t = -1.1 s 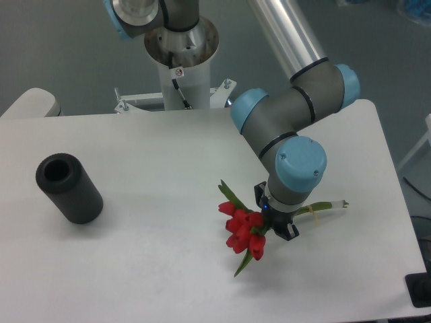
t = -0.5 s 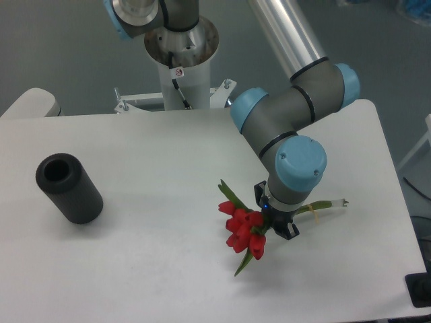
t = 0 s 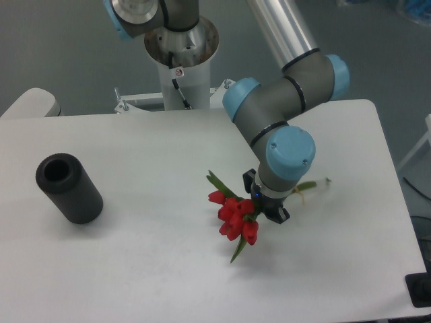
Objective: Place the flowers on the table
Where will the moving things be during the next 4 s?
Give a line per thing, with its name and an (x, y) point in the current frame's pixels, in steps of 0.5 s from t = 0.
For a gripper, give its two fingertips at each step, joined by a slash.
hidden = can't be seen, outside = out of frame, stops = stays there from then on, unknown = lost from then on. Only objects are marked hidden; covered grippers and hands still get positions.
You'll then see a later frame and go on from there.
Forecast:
red tulip bouquet: (256, 209) (239, 205) (221, 205) (216, 210) (218, 215) stops
gripper: (261, 209)/(261, 209) (241, 200)/(241, 200) (221, 202)/(221, 202) (234, 209)/(200, 196) (239, 212)/(205, 199) (255, 230)/(220, 214) (275, 233)/(244, 208) (280, 247)/(256, 217) (282, 248)/(261, 216)

